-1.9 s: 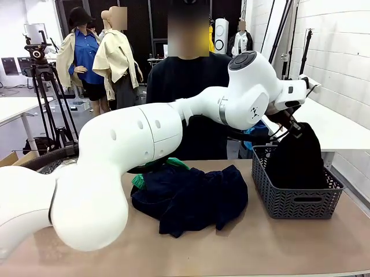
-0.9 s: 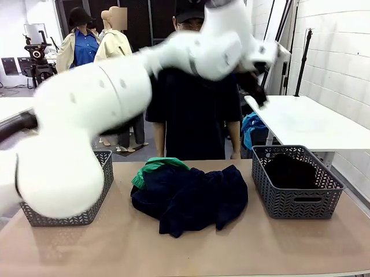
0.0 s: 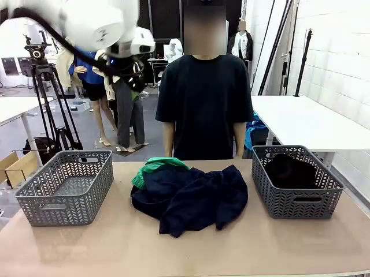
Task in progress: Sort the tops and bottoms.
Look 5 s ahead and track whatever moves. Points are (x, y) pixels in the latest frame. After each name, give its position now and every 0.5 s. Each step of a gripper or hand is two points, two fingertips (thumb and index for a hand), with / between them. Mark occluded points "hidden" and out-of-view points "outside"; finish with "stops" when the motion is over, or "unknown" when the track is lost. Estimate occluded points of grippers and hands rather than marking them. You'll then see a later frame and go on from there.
robot's left gripper: (133, 98)/(111, 86) (110, 115)/(85, 110) (114, 107)/(89, 102) (113, 108)/(88, 103) (93, 111)/(67, 104) (61, 122)/(35, 116) (56, 133)/(29, 130) stops
robot's right gripper: outside outside outside outside outside/(348, 106) (303, 91)/(280, 102) (249, 128)/(232, 142) (221, 157)/(208, 169) (217, 175)/(204, 188) (214, 182)/(202, 195) (210, 182)/(199, 193)

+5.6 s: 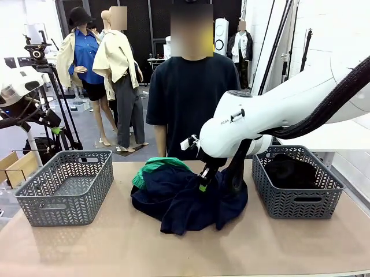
navy shirt: (206, 200) (208, 199) (221, 172) (214, 113) (220, 98) (227, 84) (212, 89) (230, 84) (215, 87) (225, 84) (252, 66)
hand on the right: outside outside outside outside outside outside (276, 132)/(287, 139) (274, 128)/(284, 135) (273, 128)/(284, 135) (270, 129)/(281, 134) (273, 126)/(283, 132)
robot's right gripper: (205, 186)/(201, 190) (205, 181)/(204, 181) (217, 117)/(217, 117) (227, 3)/(226, 3) outside outside outside outside outside outside outside

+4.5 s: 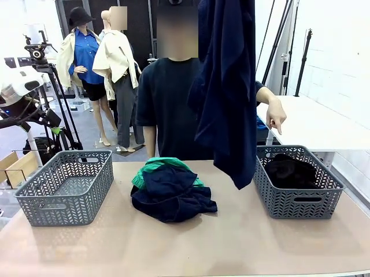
navy shirt: (225, 84) (252, 66) (290, 68) (313, 73) (308, 99) (291, 164) stops
hand on the right: (270, 129)/(281, 134) (273, 126)/(283, 132) (273, 124)/(283, 129) (273, 123)/(284, 129) (271, 126)/(281, 131) (260, 136)/(265, 138) (239, 154)/(244, 159) outside outside outside outside
robot's right gripper: outside outside outside outside outside outside outside outside outside outside/(367, 59) outside/(362, 98)

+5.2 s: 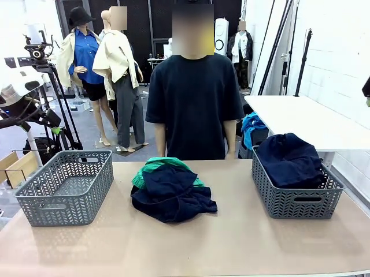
navy shorts: (172, 196) (172, 196) (172, 196) (172, 196) (172, 196) (172, 196) (172, 196) (172, 196) (172, 196) (170, 193) (161, 180)
robot's left gripper: (56, 132)/(30, 129) (56, 132)/(30, 129) (105, 130)/(85, 124) (145, 166)/(130, 158) (148, 169)/(133, 162) (158, 175)/(141, 171) (170, 182)/(153, 177) (168, 187)/(152, 180) (164, 191)/(155, 186) (160, 188)/(159, 187) (159, 181)/(159, 181)

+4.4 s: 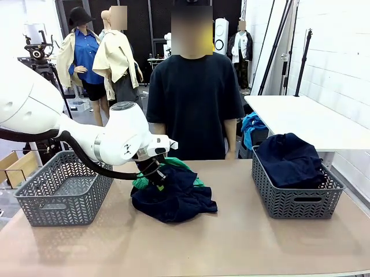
navy shorts: (172, 196) (163, 183) (154, 170) (145, 157) (147, 95) (154, 83) (149, 85) (150, 85) (151, 85) (152, 85) (181, 86)
hand on the right: outside outside outside outside (224, 160)/(229, 166) (220, 127)/(224, 133) (280, 71)/(289, 75) (277, 90)/(287, 96) (274, 109)/(286, 118) (271, 120)/(284, 130) (270, 120)/(283, 130)
robot's left gripper: (161, 189)/(158, 187) (159, 184)/(159, 183) (150, 147)/(149, 147) (142, 116)/(142, 116) (141, 44)/(140, 44) (148, 27)/(147, 27) (149, 29)/(148, 29) (149, 29)/(148, 29) (149, 29)/(148, 29) (149, 29)/(148, 29) (168, 31)/(167, 31)

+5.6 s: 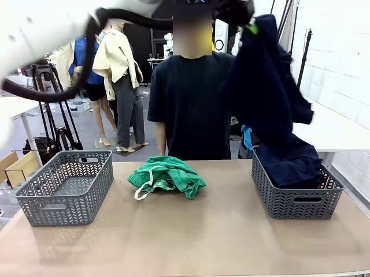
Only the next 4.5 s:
navy shorts: (266, 88) (290, 124) (290, 127) (297, 134) (292, 133) (293, 150) (291, 158) (291, 166) stops
hand on the right: outside outside outside (266, 113)/(280, 122) (266, 112)/(279, 122) (267, 114)/(280, 125) (271, 117)/(283, 126) (274, 118)/(285, 127) stops
robot's left gripper: (259, 32)/(258, 32) (303, 68)/(302, 68) (303, 73)/(302, 73) (303, 77)/(302, 77) (300, 85)/(299, 85) (300, 111)/(299, 111) (299, 132)/(298, 131) (300, 154)/(299, 154) (293, 164)/(291, 163) (300, 154)/(288, 150)

